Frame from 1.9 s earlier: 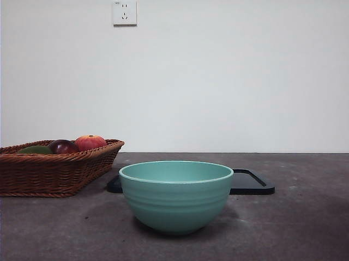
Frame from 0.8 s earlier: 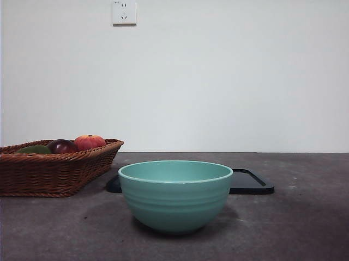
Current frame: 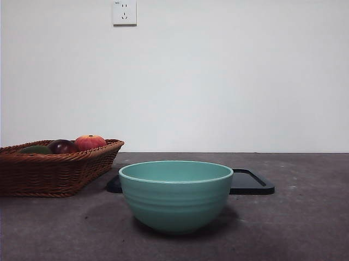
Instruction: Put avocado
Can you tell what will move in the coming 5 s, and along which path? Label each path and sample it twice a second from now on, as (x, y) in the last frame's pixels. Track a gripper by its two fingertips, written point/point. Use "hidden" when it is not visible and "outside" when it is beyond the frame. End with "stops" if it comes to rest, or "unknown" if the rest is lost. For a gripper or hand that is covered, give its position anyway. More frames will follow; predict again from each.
dark green avocado: (35, 157) (35, 157) (35, 157) (35, 157) (35, 157) (35, 157) (35, 157) (33, 149) (55, 90) (110, 66) (166, 134)
left gripper: outside outside outside outside outside (0, 120)/(57, 115) (12, 162)/(68, 159) (18, 156)/(57, 156) (40, 98)/(81, 101) (94, 74)/(142, 81) (151, 143)/(198, 153)

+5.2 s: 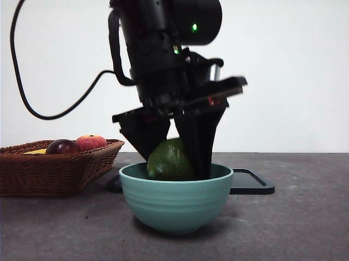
dark green avocado: (174, 163) (174, 184) (184, 189) (183, 190) (183, 190) (183, 190) (183, 190) (183, 190) (181, 189) (182, 166) (185, 136)
teal ribbed bowl: (176, 196) (176, 196) (177, 196) (176, 197) (176, 197) (176, 197) (176, 197) (176, 197) (175, 197) (178, 174) (181, 141)
left gripper: (159, 173)/(205, 184) (154, 193)/(199, 202) (158, 179)/(225, 184) outside outside outside outside outside outside outside outside
right gripper: outside outside outside outside outside outside (256, 81)/(314, 113) (218, 154)/(281, 168) (212, 188)/(254, 191) (217, 169)/(224, 167) (212, 139)/(216, 138)

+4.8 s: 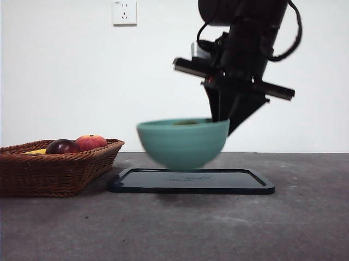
dark green avocado: (186, 138) (183, 140) (182, 160) stops
teal ribbed bowl: (183, 144) (179, 144) (180, 164) stops
right gripper: (219, 139)/(225, 138) (206, 143)/(209, 143) (212, 147)/(219, 147) (242, 55)/(266, 57) (259, 0)/(293, 3) outside outside outside outside outside outside

